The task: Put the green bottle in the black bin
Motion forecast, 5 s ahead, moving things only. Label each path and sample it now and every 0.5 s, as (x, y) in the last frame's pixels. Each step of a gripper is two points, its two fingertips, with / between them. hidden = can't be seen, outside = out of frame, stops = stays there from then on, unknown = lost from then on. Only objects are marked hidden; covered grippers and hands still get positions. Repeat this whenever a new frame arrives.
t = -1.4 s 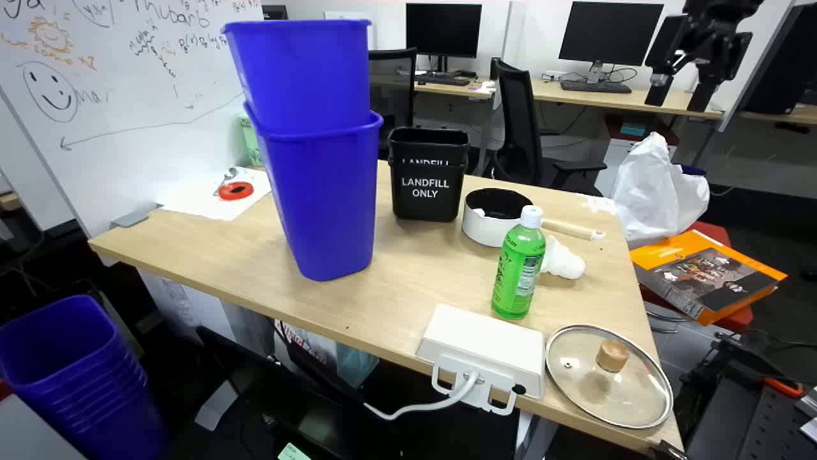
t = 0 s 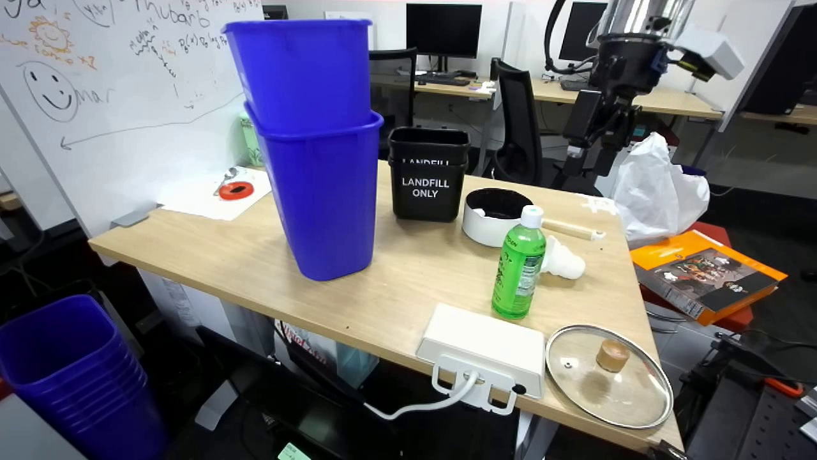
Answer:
green bottle with white cap: (518, 264) (518, 264) (518, 264) (518, 264) (518, 264) (518, 264) (513, 255) (495, 217) (455, 155) (414, 84) (405, 32)
gripper: (598, 173)/(572, 175) (596, 174)/(570, 175) (581, 191)/(557, 197) (556, 207)/(539, 224) (540, 206)/(526, 227) (535, 216)/(524, 234) (527, 219)/(522, 228) (513, 188)/(507, 195) (479, 111)/(471, 118) (426, 43)/(416, 49) outside

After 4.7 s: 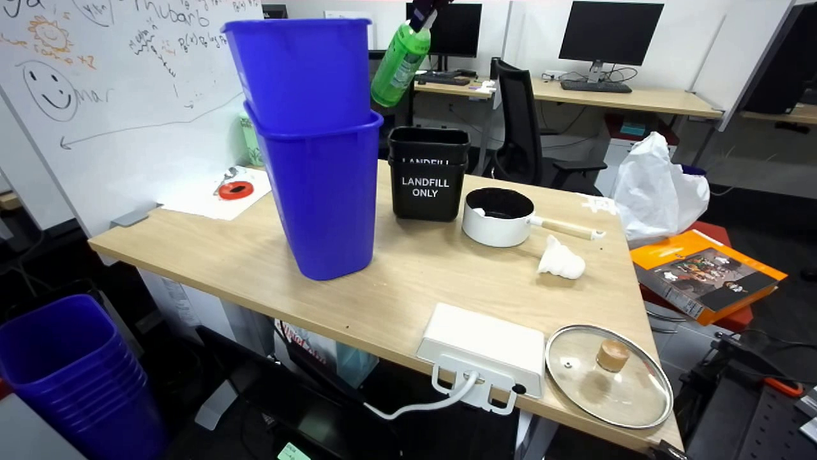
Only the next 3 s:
green bottle with white cap: (402, 61) (413, 42) (431, 68) (437, 92) (442, 120) (446, 138) (446, 138)
gripper: (425, 22)/(415, 28) outside/(423, 4) (449, 29)/(440, 37) (455, 60)/(446, 68) (465, 89)/(456, 98) (473, 82)/(454, 100) (473, 82)/(455, 100)

